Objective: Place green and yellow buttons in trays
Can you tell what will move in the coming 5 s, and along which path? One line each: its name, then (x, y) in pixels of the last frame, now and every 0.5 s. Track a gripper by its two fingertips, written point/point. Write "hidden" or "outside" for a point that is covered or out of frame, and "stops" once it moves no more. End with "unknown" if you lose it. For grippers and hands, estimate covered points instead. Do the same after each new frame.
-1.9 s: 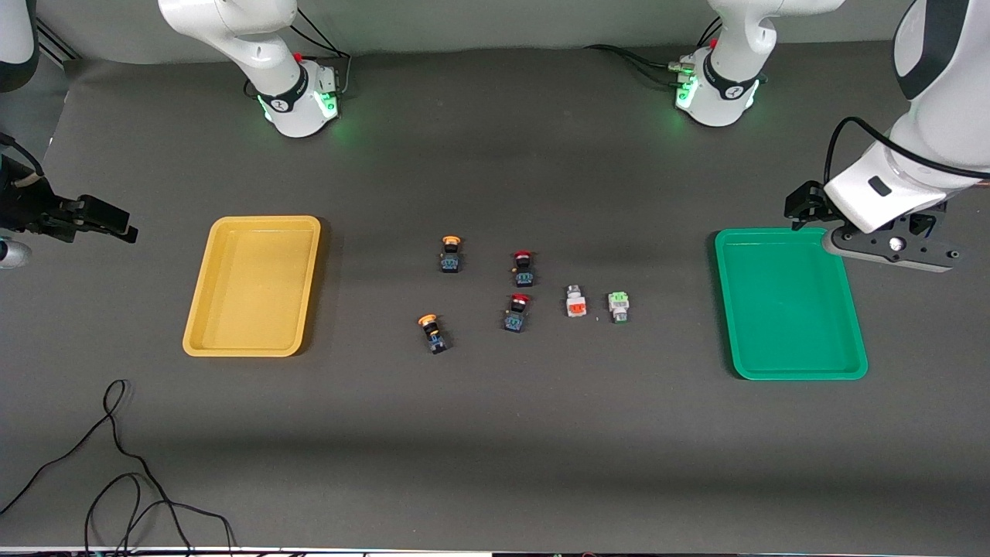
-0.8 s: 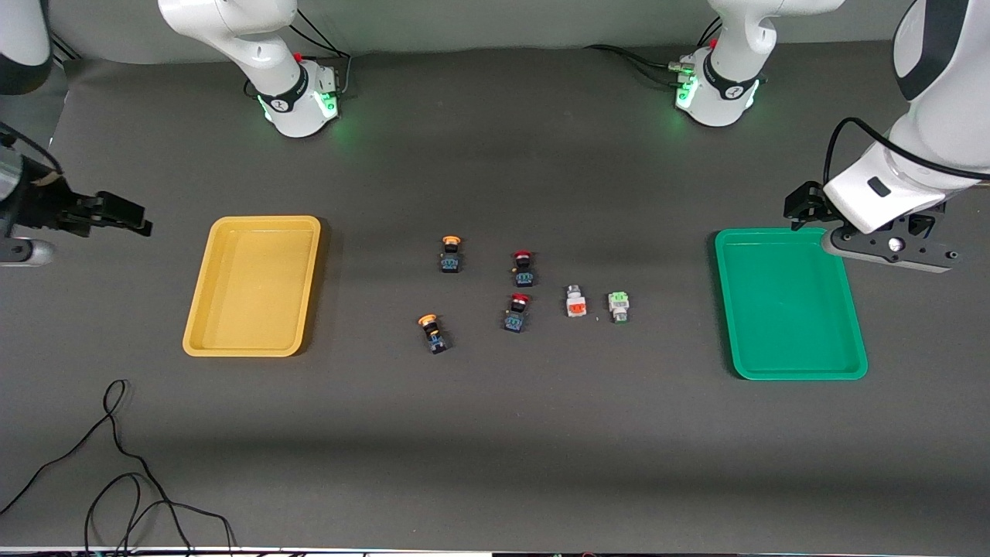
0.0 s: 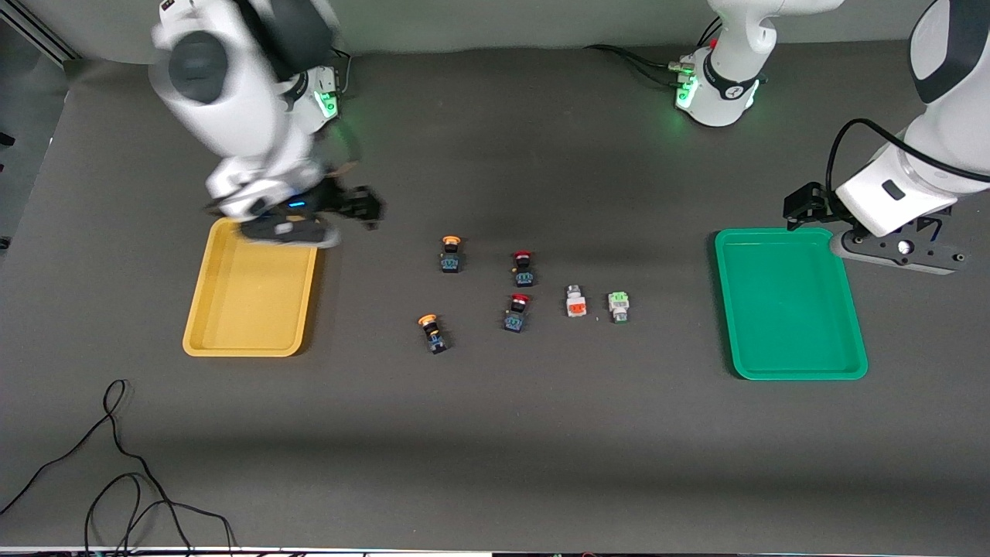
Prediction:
yellow-capped black button: (450, 254) (450, 254) (450, 254) hidden hidden hidden (287, 266) (173, 281) (194, 286) (215, 293) (223, 296)
robot's left gripper: (792, 226)/(856, 236) (747, 235)/(812, 242) (653, 273)/(706, 278) (622, 283)/(667, 284) (600, 286)/(641, 287) (594, 288)/(633, 290) (603, 292)/(624, 292) (625, 290)/(626, 290) (620, 299)/(632, 299) (606, 307)/(647, 308) (602, 312)/(642, 314)
robot's right gripper: (314, 224)/(366, 226) (411, 195)/(460, 198) (417, 238)/(458, 239) (429, 264)/(466, 265) (443, 269)/(459, 269) (423, 255)/(443, 255) (267, 302)/(289, 299) (151, 303)/(172, 298) (188, 300)/(206, 296) (210, 307)/(227, 303) (196, 316)/(233, 306)

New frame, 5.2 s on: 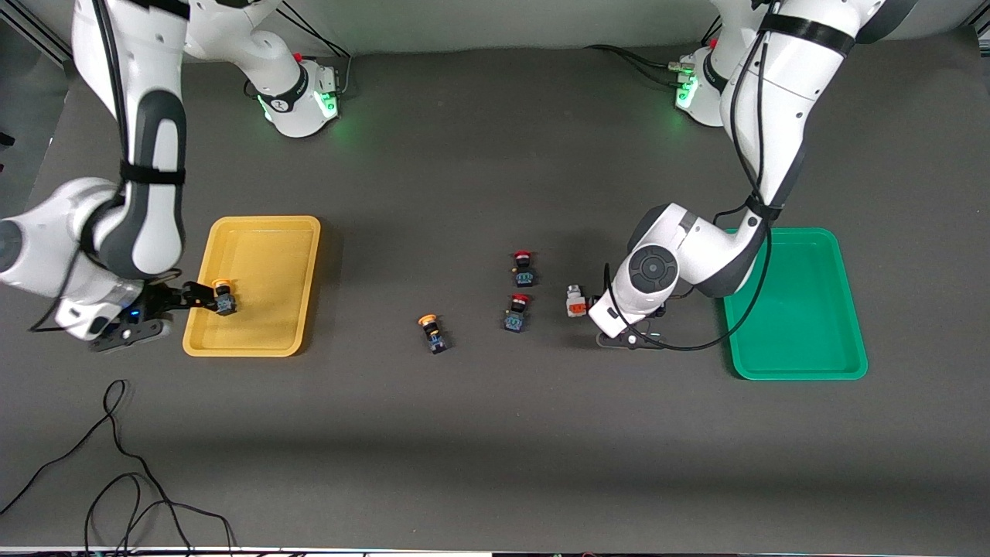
yellow-capped black button: (433, 333) (433, 333) (433, 333) (433, 333) hidden hidden (411, 308) (298, 305) (232, 302) (268, 295) (278, 299)
white and green button: hidden hidden hidden hidden (836, 291) (832, 303) (824, 308) stops
robot's left gripper: (602, 313)/(640, 315) (616, 316)/(634, 317) (652, 295)/(672, 294) (756, 278)/(780, 279) (838, 292)/(860, 297) (812, 304)/(831, 308) (812, 309)/(830, 312) (806, 307)/(847, 315) (773, 288)/(827, 296) (640, 302)/(690, 300) (577, 312)/(621, 309)
robot's right gripper: (173, 318)/(214, 306) (187, 325)/(236, 314) (351, 318)/(400, 310) (396, 334)/(441, 328) (415, 340)/(453, 334) (427, 342)/(442, 340) (408, 325)/(425, 323) (263, 315)/(281, 312) (227, 309)/(242, 307) (264, 301)/(278, 299) (248, 307)/(286, 300)

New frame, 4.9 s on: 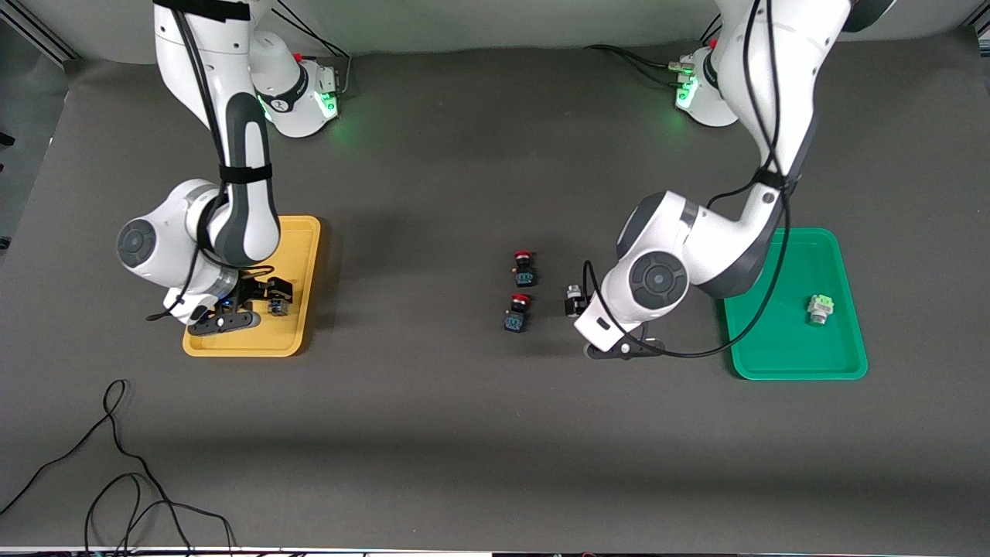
white and orange button: (575, 302) (575, 302) hidden hidden hidden (787, 277) (813, 299) (780, 308) (770, 308) stops
robot's left gripper: (579, 310)/(624, 307) (556, 311)/(596, 309) (562, 307)/(586, 306) (571, 307)/(588, 306) (647, 270)/(669, 269) (797, 278)/(821, 281) (797, 306)/(818, 310) (770, 312)/(789, 316) (759, 309)/(777, 312) (759, 306)/(801, 313) (809, 254)/(866, 261)
robot's right gripper: (251, 306)/(287, 299) (221, 312)/(264, 301) (185, 297)/(235, 283) (154, 279)/(211, 268) (123, 264)/(179, 254) (96, 243)/(151, 234) (79, 241)/(137, 234) stops

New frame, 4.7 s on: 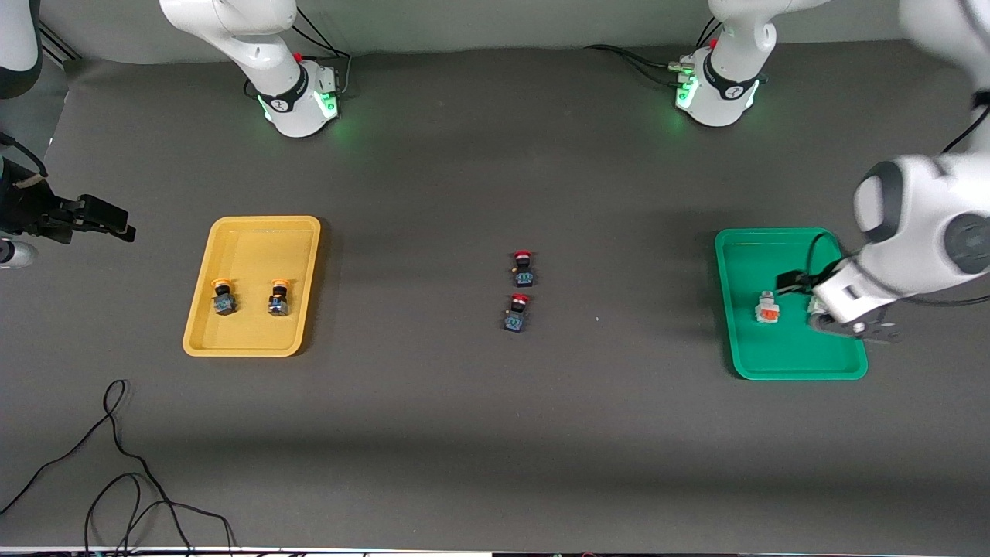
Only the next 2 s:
robot's left gripper: (783, 290)/(831, 298) (820, 228)/(883, 236) (827, 205)/(894, 213) (816, 207)/(881, 215) (814, 210)/(880, 218)

